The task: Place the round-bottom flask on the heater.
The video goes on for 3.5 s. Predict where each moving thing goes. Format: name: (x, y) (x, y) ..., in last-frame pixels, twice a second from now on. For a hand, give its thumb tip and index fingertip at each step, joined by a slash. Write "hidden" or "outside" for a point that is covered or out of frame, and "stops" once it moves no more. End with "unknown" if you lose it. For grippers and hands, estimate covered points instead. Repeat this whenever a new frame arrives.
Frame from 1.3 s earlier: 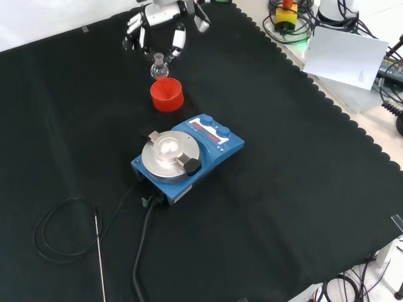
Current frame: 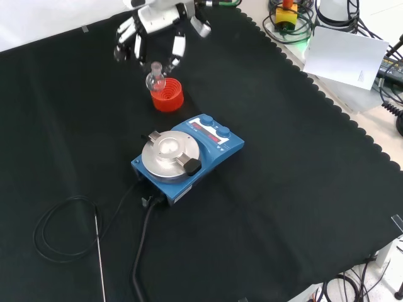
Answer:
clear glass round-bottom flask: (156, 78) (160, 104) (164, 116) (166, 124) (166, 135) (166, 138) (166, 141) (166, 143)
white robot hand: (164, 72)/(147, 69) (171, 96)/(152, 95) (174, 108)/(156, 108) (176, 118)/(157, 117) (175, 126)/(156, 128) (174, 128)/(154, 130) (173, 129)/(152, 132) (173, 130)/(151, 133)

